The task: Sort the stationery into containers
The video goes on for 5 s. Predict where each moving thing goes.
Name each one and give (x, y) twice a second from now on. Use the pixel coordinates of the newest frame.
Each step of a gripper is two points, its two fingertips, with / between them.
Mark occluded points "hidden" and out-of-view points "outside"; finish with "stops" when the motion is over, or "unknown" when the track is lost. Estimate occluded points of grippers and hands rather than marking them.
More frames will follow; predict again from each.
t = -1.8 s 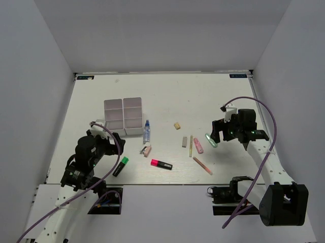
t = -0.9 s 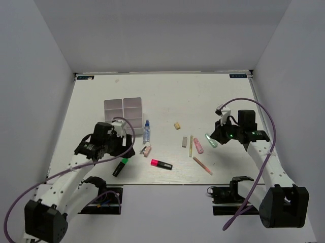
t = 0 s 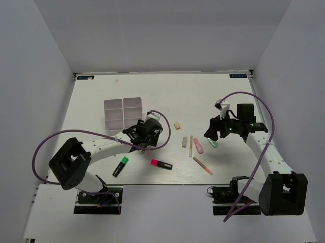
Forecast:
clear spray bottle with blue cap: hidden hidden hidden hidden (147, 107) (134, 104) (119, 97) (113, 102) (112, 103) stops
robot's left gripper: (142, 134)/(153, 138) (143, 134)/(153, 135) (143, 136)/(151, 136) (152, 138)/(158, 139) (148, 117)/(154, 117) (125, 107)/(130, 109) (111, 100)/(116, 105) (106, 103)/(110, 108) stops

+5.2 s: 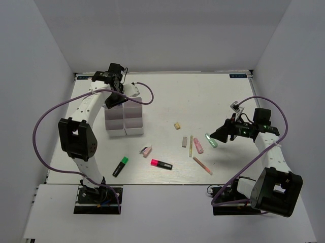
black highlighter with green cap: (120, 167) (120, 167) (120, 167) (120, 167) (120, 167) (120, 167) (121, 167) (126, 164) (132, 145) (130, 107) (134, 93)
robot's left gripper: (107, 102)/(110, 108) (107, 103)/(110, 108) (106, 102)/(110, 110) (106, 101)/(111, 109) (124, 119)/(124, 119) (120, 156)/(134, 161) (115, 158)/(126, 160) (127, 158)/(131, 158) (133, 140)/(138, 141) (130, 96)/(135, 97) (133, 81)/(137, 81)
robot's right gripper: (210, 135)/(216, 130) (210, 136)/(215, 131) (211, 136)/(216, 131) (211, 137)/(216, 132) (212, 134)/(218, 129) (204, 130)/(209, 126) (202, 138)/(207, 133) stops

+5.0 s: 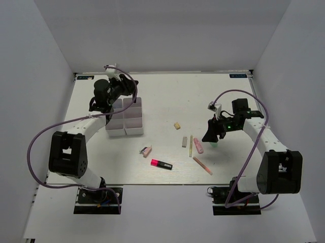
black highlighter with green cap: (135, 93) (133, 94) (133, 97) (133, 99) (133, 103) (133, 105) stops
black highlighter with pink cap: (161, 165) (161, 165) (161, 165) (161, 165) (161, 165) (161, 165) (161, 165) (162, 165) (161, 163) (152, 142) (132, 104)
robot's left gripper: (133, 81)/(137, 81) (133, 82)/(136, 83) (135, 85)/(137, 87) (135, 88)/(138, 90) (133, 88)/(139, 93) (145, 101)/(145, 101) (103, 148)/(120, 148) (96, 149)/(113, 147) (93, 147)/(109, 145) stops
robot's right gripper: (202, 140)/(206, 135) (202, 140)/(206, 135) (202, 141)/(206, 136) (202, 141)/(206, 136) (202, 142)/(206, 137) (197, 141)/(198, 136) (168, 159)/(170, 147) (158, 168)/(161, 156) (156, 166)/(157, 162) (143, 139)/(143, 134) (124, 99)/(125, 95)

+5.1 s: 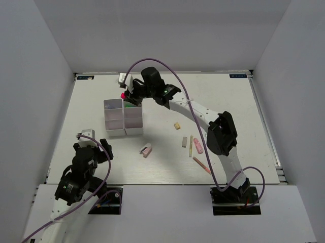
black highlighter with pink cap: (130, 100) (129, 93) (131, 96) (132, 98) (131, 105) stops
robot's left gripper: (93, 148)/(110, 145) (93, 147)/(110, 145) (93, 147)/(110, 145) (93, 147)/(110, 145) (95, 147)/(111, 146) (122, 150)/(132, 152) (140, 145)/(150, 154) (143, 139)/(153, 150) (146, 142)/(153, 150) (147, 144)/(151, 148) (132, 110)/(138, 113)
robot's right gripper: (124, 99)/(125, 95) (124, 91)/(125, 88) (127, 94)/(128, 90) (128, 96)/(128, 92) (129, 103)/(131, 93) (178, 134)/(185, 124) (191, 150)/(198, 140) stops

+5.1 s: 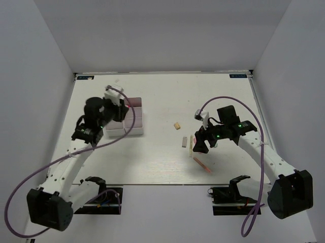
small pink stapler: hidden (119, 110) (118, 108) (119, 109) (118, 111) (118, 112) hidden hidden (116, 118) stops
robot's left gripper: (122, 105)/(128, 108) (118, 102)/(121, 103) (118, 103)/(121, 106) (118, 103)/(121, 107) (119, 105)/(122, 110) (118, 106)/(121, 111) (115, 103)/(124, 114) (121, 110)/(132, 121) (120, 135)/(133, 142) (114, 135)/(129, 140) (114, 135)/(128, 140)
robot's right gripper: (193, 150)/(199, 140) (193, 149)/(199, 139) (193, 149)/(199, 140) (194, 149)/(200, 139) (194, 149)/(200, 140) (194, 149)/(200, 140) (194, 150)/(200, 141) (197, 145)/(203, 139) (207, 140)/(214, 135) (208, 136)/(216, 130) (206, 140)/(212, 135)

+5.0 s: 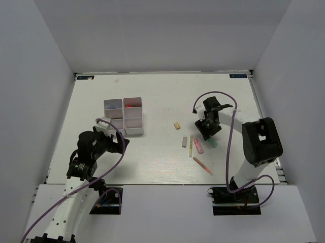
translucent green correction tape: (211, 140) (212, 140) (186, 122) (143, 117) (132, 115) stops
robot's left gripper: (114, 135)/(128, 140) (113, 136)/(128, 140) (104, 135)/(120, 135) (96, 135)/(113, 133) (96, 135)/(113, 133) (96, 135)/(113, 133) (102, 135)/(112, 134) (98, 135)/(115, 133) stops
robot's right gripper: (206, 139)/(212, 135) (208, 138)/(210, 137) (184, 112)/(186, 110) (135, 122)/(135, 119) (126, 112)/(125, 109) (129, 114)/(129, 107) (167, 115)/(172, 108) (197, 145)/(203, 141) (194, 146)/(201, 142) (195, 144)/(201, 142) (199, 144)/(204, 141)

